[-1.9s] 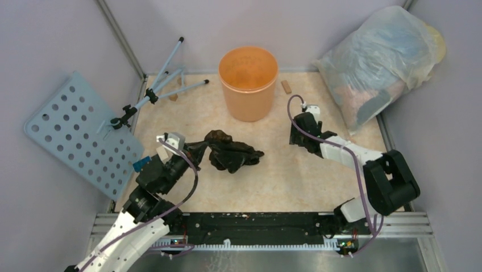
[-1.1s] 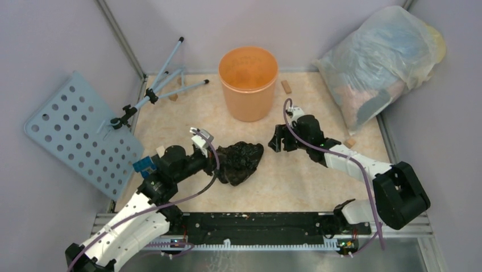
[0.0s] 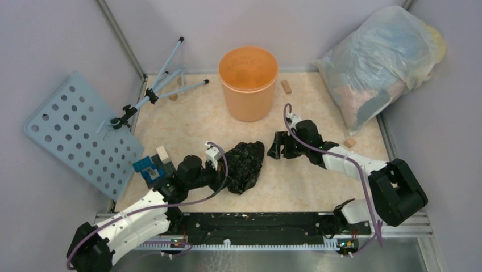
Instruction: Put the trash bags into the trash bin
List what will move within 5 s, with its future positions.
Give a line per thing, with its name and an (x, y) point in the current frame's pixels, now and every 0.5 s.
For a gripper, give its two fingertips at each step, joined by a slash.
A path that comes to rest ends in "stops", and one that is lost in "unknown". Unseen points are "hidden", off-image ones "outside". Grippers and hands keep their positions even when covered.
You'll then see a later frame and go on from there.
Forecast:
black trash bag: (244, 166) (245, 166) (244, 165) (256, 157) (262, 153) (258, 157) (258, 157) (259, 148) (254, 154) (251, 151) (238, 148)
robot's left gripper: (235, 181)/(235, 181) (235, 182)/(235, 182) (235, 179)/(235, 179) (222, 164)/(226, 166) (214, 153)/(230, 157) (235, 152)/(246, 161) (243, 159)/(245, 161) (224, 139)/(224, 139) (224, 143)/(224, 143) (234, 124)/(234, 124) (240, 109)/(240, 109)
robot's right gripper: (268, 154)/(281, 152) (261, 152)/(270, 153) (260, 147)/(260, 147) (290, 130)/(290, 130) (288, 133)/(288, 133) (285, 137)/(285, 137) (285, 138)/(285, 138) (302, 136)/(303, 136) (291, 137)/(304, 136) (272, 142)/(286, 137) (276, 141)/(291, 137)

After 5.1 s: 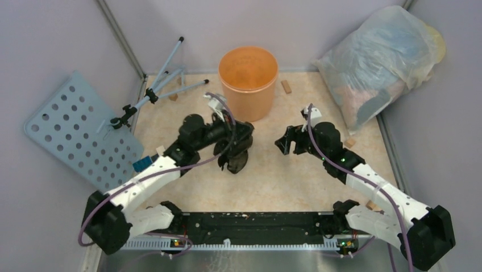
black trash bag: (234, 147) (234, 152) (233, 157) (212, 160) (209, 156) (210, 155) (218, 152) (236, 148) (257, 145) (259, 147) (260, 148)
robot's left gripper: (254, 127)/(254, 127) (257, 139)/(267, 148) (249, 138)/(262, 145) (218, 128)/(233, 129) (175, 132)/(189, 122) (173, 132)/(188, 122) (179, 132)/(193, 125) (206, 140)/(219, 139) (214, 147)/(226, 153) (229, 159)/(240, 166) (229, 152)/(242, 166)
robot's right gripper: (276, 142)/(291, 138) (269, 152)/(283, 144) (243, 172)/(257, 160) (224, 182)/(238, 166) (206, 187)/(214, 164) (202, 189)/(206, 169) (215, 167)/(216, 166) (257, 133)/(257, 132) (266, 140)/(267, 140) stops

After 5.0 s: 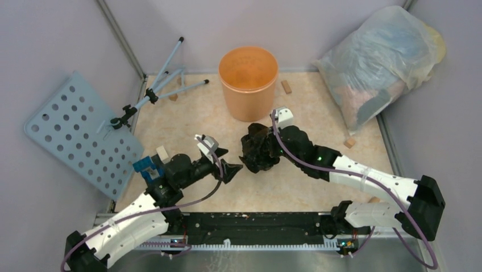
black trash bag: (260, 148) (259, 149) (260, 147) (256, 142) (260, 136) (258, 136) (249, 138) (243, 139) (248, 134) (246, 132) (248, 124)
robot's left gripper: (229, 152)/(243, 165) (242, 149)/(258, 166) (241, 151)/(241, 151) (233, 129)/(233, 129) (222, 125)/(222, 125) (219, 123)/(219, 123) (242, 123)/(242, 123) (245, 118)/(245, 118) (246, 114)/(246, 114) (241, 107)/(241, 107) (214, 98)/(214, 98)
robot's right gripper: (266, 139)/(266, 139) (264, 138)/(265, 138) (264, 139)/(265, 139) (280, 130)/(297, 128) (299, 126)/(321, 130) (294, 129)/(314, 132) (268, 139)/(285, 136) (270, 148)/(287, 142) (270, 138)/(289, 137) (272, 128)/(290, 134) (288, 130)/(304, 137)

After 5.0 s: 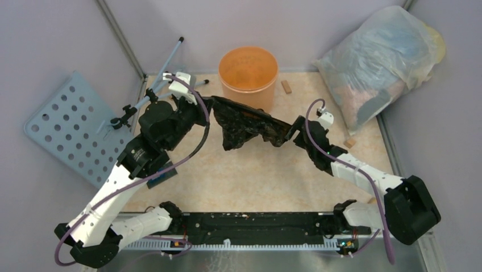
black trash bag: (248, 123) (250, 130) (252, 134) (251, 137) (248, 138) (249, 139) (245, 143) (243, 144) (255, 143) (271, 139) (281, 133)
robot's left gripper: (213, 98)/(213, 98) (204, 109)/(204, 109) (225, 110)/(225, 110) (239, 113)/(239, 113) (243, 114)/(243, 114) (245, 116)/(245, 116) (241, 119)/(241, 119) (240, 118)/(240, 118) (238, 119)/(238, 119) (225, 121)/(239, 129) (222, 149)/(235, 155)
robot's right gripper: (289, 129)/(305, 137) (305, 134)/(318, 141) (285, 137)/(300, 139) (277, 143)/(287, 140) (263, 140)/(263, 140) (260, 139)/(268, 132) (266, 142)/(277, 132) (261, 143)/(268, 135) (270, 127)/(270, 126) (284, 101)/(284, 101) (281, 105)/(281, 105)

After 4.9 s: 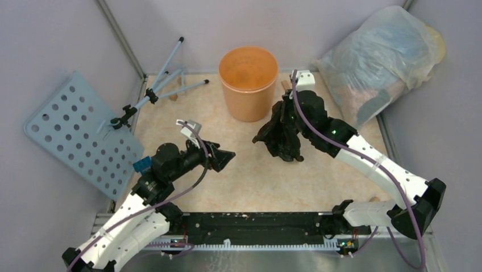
black trash bag: (281, 134) (279, 132) (282, 128) (283, 122) (282, 119) (281, 119) (281, 121) (282, 129) (264, 134) (246, 140) (241, 145)
robot's left gripper: (221, 145)/(235, 152) (231, 157)/(241, 165) (238, 152)/(243, 157) (248, 156)/(253, 163) (261, 157)/(266, 164) (268, 151)/(272, 158) (273, 156)/(273, 156) (255, 157)/(255, 157) (244, 148)/(244, 148) stops
robot's right gripper: (281, 104)/(281, 104) (284, 103)/(284, 103) (284, 87)/(284, 87) (284, 79)/(285, 79) (282, 78)/(283, 78) (281, 79)/(281, 79) (291, 77)/(292, 77) (325, 85)/(326, 85) (305, 108)/(318, 108) (279, 137)/(281, 135) (264, 139)/(264, 139)

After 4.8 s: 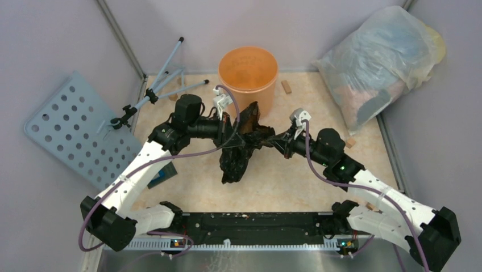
black trash bag: (242, 143) (239, 150) (239, 153) (237, 155) (263, 150) (274, 146) (274, 148) (271, 152) (265, 158) (256, 163) (255, 166)
robot's left gripper: (245, 143)/(245, 143) (245, 145)/(245, 145) (243, 150)/(243, 150) (252, 148)/(252, 148) (284, 143)/(284, 143) (274, 145)/(274, 145) (262, 159)/(262, 159) (260, 166)/(260, 166) stops
robot's right gripper: (267, 139)/(268, 138) (267, 134)/(267, 133) (257, 130)/(257, 130) (252, 155)/(252, 155) (269, 154)/(269, 153) (267, 154)/(268, 154) (280, 147)/(281, 147) (282, 150)/(285, 149) (271, 150)/(271, 150) (260, 151)/(260, 150) (260, 153)/(260, 153)

